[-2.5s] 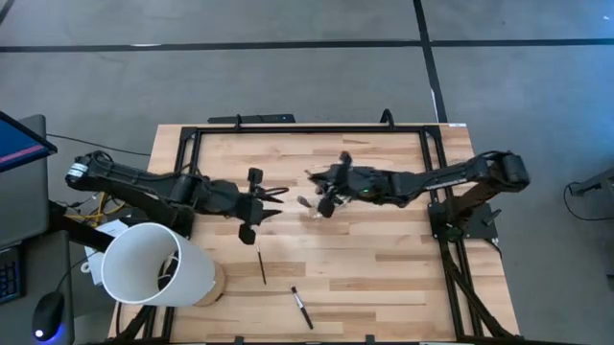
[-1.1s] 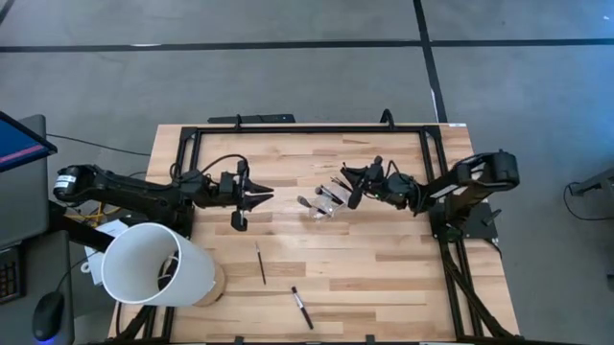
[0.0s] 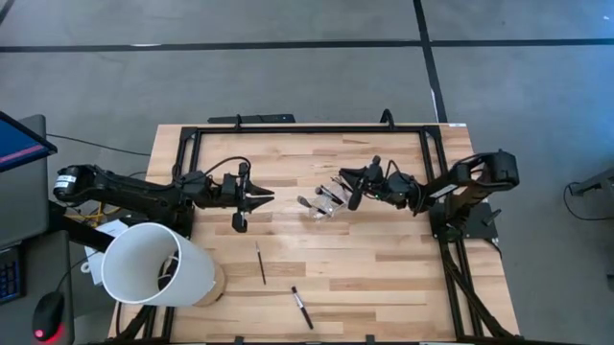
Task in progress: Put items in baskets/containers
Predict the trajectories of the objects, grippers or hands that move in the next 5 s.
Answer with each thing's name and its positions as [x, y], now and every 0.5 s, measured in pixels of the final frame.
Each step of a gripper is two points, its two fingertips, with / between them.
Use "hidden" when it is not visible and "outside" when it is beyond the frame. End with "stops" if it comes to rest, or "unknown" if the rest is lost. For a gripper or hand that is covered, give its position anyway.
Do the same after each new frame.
robot's left gripper: [275, 194]/[274, 198] [275, 194]/[274, 198] [273, 193]/[273, 197] [266, 197]/[265, 201] [263, 197]/[263, 200] [268, 208]/[267, 212] [287, 256]/[285, 260] [301, 271]/[293, 284] [305, 269]/[296, 281] [299, 284]/[289, 293] [299, 281]/[289, 289]
robot's right gripper: [339, 172]/[340, 170] [328, 184]/[331, 179] [300, 240]/[302, 234] [294, 282]/[297, 274] [298, 298]/[302, 288] [313, 273]/[317, 263] [353, 256]/[358, 248] [363, 253]/[368, 244] [360, 262]/[364, 253] [352, 257]/[356, 249] [344, 258]/[348, 250]

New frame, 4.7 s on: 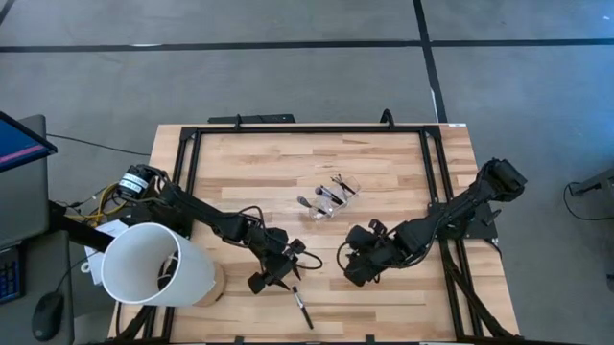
black and silver makeup brush: [302, 308] [302, 308] [302, 308] [302, 308] [306, 303] [310, 282] [313, 255] [315, 251] [319, 249] [319, 249] [325, 246]
robot's left gripper: [299, 281]/[289, 290] [298, 282]/[288, 289] [305, 292]/[294, 298] [306, 293]/[296, 299] [302, 294]/[300, 295] [303, 270]/[302, 271] [304, 243]/[303, 244] [305, 243]/[304, 244] [314, 239]/[313, 240] stops
robot's right gripper: [348, 256]/[352, 248] [344, 256]/[347, 248] [343, 255]/[347, 248] [345, 261]/[349, 254] [345, 261]/[348, 254] [341, 272]/[344, 265] [326, 261]/[331, 249] [316, 255]/[321, 242] [317, 256]/[322, 243] [318, 253]/[320, 247] [322, 250]/[323, 248]

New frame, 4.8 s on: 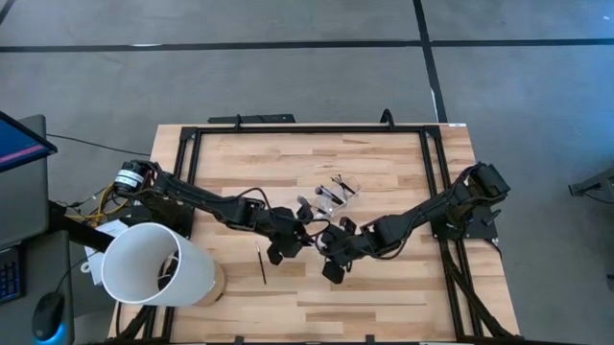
black and silver makeup brush: [320, 249] [332, 241] [329, 240] [325, 238] [322, 236] [321, 234] stops
robot's left gripper: [313, 243]/[311, 245] [312, 223]/[307, 233] [314, 211]/[309, 223] [314, 225]/[307, 237] [315, 224]/[311, 234] [314, 228]/[313, 229] [319, 223]/[319, 225] stops
robot's right gripper: [321, 252]/[321, 250] [332, 244]/[333, 243] [335, 243]/[336, 241] [319, 246]/[319, 244] [313, 235]/[313, 233] [311, 236]/[311, 233] [311, 235]/[312, 225] [312, 232]/[312, 227] [313, 229]/[313, 227] [314, 229]/[314, 226] [315, 224]/[315, 221]

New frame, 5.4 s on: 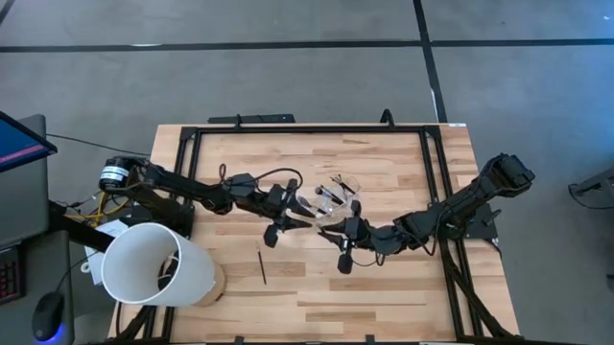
black and silver makeup brush: [323, 233] [329, 222] [335, 212] [338, 204] [339, 196] [339, 192] [335, 196] stops
robot's left gripper: [316, 218]/[313, 226] [285, 201]/[282, 209] stops
robot's right gripper: [319, 232]/[319, 229] [321, 227]/[322, 224] [324, 204]/[325, 202] [350, 199]/[351, 198] [352, 194]/[353, 191] [332, 187]/[333, 185] [330, 191]/[330, 190] [331, 192]/[332, 190] stops

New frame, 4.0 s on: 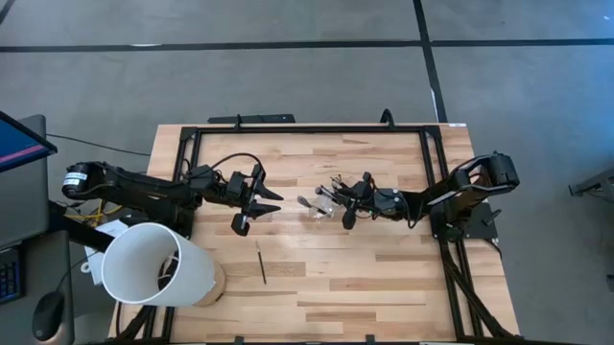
robot's left gripper: [283, 200]/[281, 208] [283, 200]/[281, 208] [283, 200]/[281, 208] [283, 200]/[281, 208] [283, 200]/[281, 208] [283, 200]/[281, 208] [284, 200]/[282, 207] [285, 199]/[283, 206] [285, 207]/[285, 213] [275, 201]/[278, 205] [263, 203]/[267, 205]
robot's right gripper: [331, 193]/[333, 191] [332, 193]/[333, 191] [334, 196]/[335, 193] [334, 196]/[335, 193] [333, 198]/[336, 192] [331, 199]/[335, 191] [332, 200]/[335, 193] [342, 191]/[346, 185] [349, 168]/[353, 162] [342, 172]/[345, 165] [341, 176]/[344, 169]

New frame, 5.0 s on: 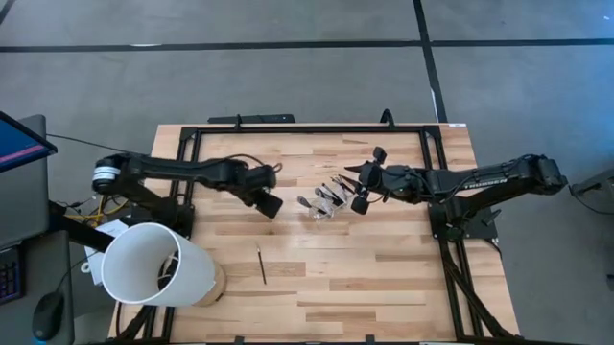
thin silver-tipped makeup brush: [261, 264] [261, 264] [261, 264] [261, 264] [261, 264] [261, 264] [260, 264] [255, 264] [253, 264] [259, 254] [266, 232]
robot's left gripper: [263, 203]/[267, 205] [254, 239]/[259, 241] [250, 242]/[261, 245] [251, 248]/[260, 250] [252, 252]/[259, 253] [255, 252]/[260, 254] [255, 253]/[260, 254] [257, 254]/[257, 254] [257, 253]/[258, 253] [261, 244]/[262, 244] [267, 223]/[268, 223]
robot's right gripper: [341, 176]/[344, 169] [341, 179]/[343, 172] [343, 184]/[345, 177] [342, 185]/[344, 178] [341, 185]/[343, 178] [342, 185]/[343, 178] [341, 185]/[343, 178] [341, 189]/[343, 182] [341, 190]/[343, 183] [341, 197]/[342, 190] [340, 200]/[341, 193]

